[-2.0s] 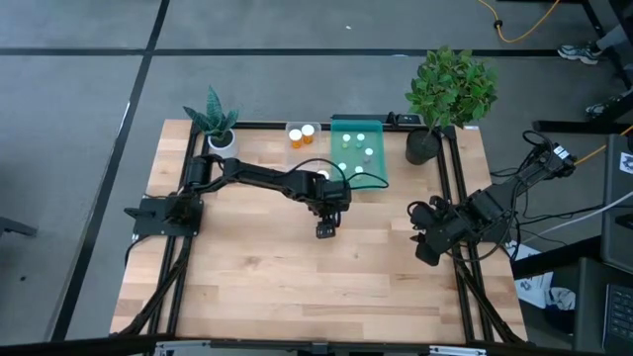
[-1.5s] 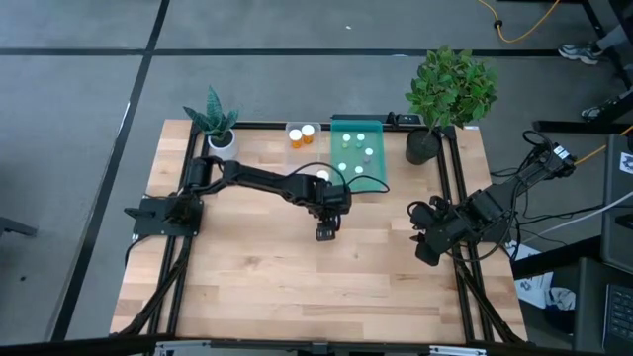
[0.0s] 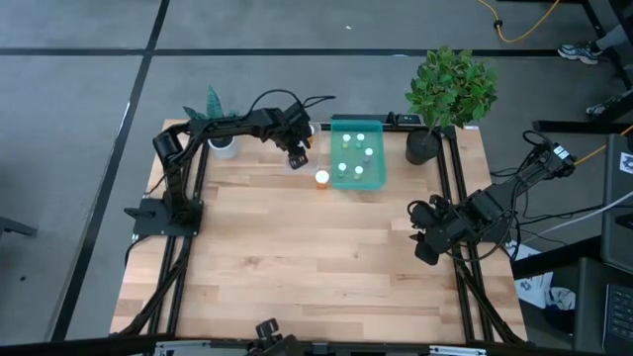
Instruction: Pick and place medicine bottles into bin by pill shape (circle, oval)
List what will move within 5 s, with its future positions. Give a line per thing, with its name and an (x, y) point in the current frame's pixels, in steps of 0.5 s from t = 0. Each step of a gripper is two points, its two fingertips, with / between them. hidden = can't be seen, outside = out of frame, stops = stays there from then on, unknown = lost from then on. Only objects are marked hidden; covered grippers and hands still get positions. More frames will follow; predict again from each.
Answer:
robot's left gripper: (299, 146)/(303, 154) (298, 145)/(303, 156) (310, 138)/(316, 151) (322, 171)/(324, 186) (314, 190)/(315, 204) (313, 177)/(315, 191) (319, 175)/(322, 188) (325, 174)/(327, 188) (324, 174)/(326, 187) (324, 174)/(326, 186) (321, 178)/(322, 187)

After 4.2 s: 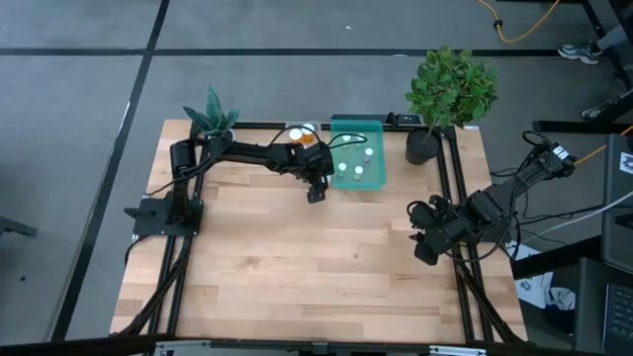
orange pill bottle with white cap: hidden hidden (318, 170) (313, 147) (314, 150) (313, 149) hidden hidden hidden hidden (312, 159)
robot's left gripper: (324, 173)/(326, 187) (324, 176)/(325, 185) (319, 168)/(320, 178) (312, 146)/(316, 155) (312, 148)/(315, 157) (308, 149)/(312, 157) (310, 153)/(313, 161) (310, 151)/(315, 163) (311, 142)/(316, 156) (321, 133)/(328, 146) (286, 154)/(290, 169)

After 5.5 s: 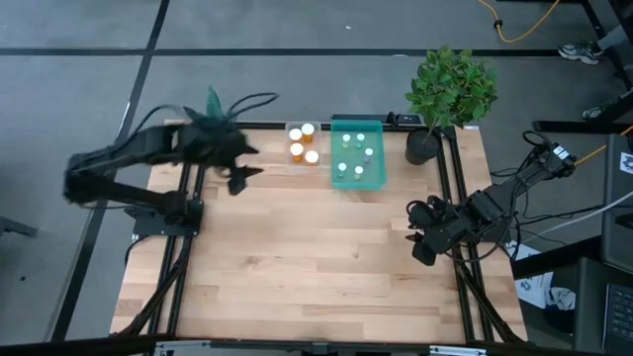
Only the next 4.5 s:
robot's left gripper: (260, 152)/(264, 168) (248, 167)/(250, 183) (251, 173)/(253, 188) stops
robot's right gripper: (406, 238)/(409, 229) (403, 231)/(407, 221) (394, 230)/(397, 220) (391, 238)/(393, 227) (372, 259)/(368, 248) (362, 204)/(362, 194) (382, 196)/(382, 186) (392, 202)/(392, 192) (392, 194)/(394, 184) (392, 194)/(394, 184)

